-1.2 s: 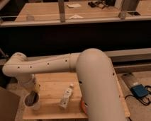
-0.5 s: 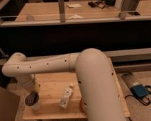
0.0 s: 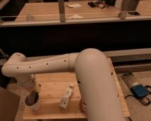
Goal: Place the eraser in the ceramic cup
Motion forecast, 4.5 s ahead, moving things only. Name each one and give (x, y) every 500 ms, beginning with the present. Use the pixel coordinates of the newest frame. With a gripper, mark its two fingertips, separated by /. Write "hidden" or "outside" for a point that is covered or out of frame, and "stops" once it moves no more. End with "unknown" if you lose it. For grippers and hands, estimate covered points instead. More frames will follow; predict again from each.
dark gray eraser: (33, 97) (33, 98) (33, 98) (33, 100) (33, 103) stops
robot's right gripper: (39, 93)/(28, 93) (38, 93)/(29, 93) (41, 93)/(26, 93) (41, 93)/(26, 93) (39, 93)/(28, 93) (42, 93)/(24, 93) stops

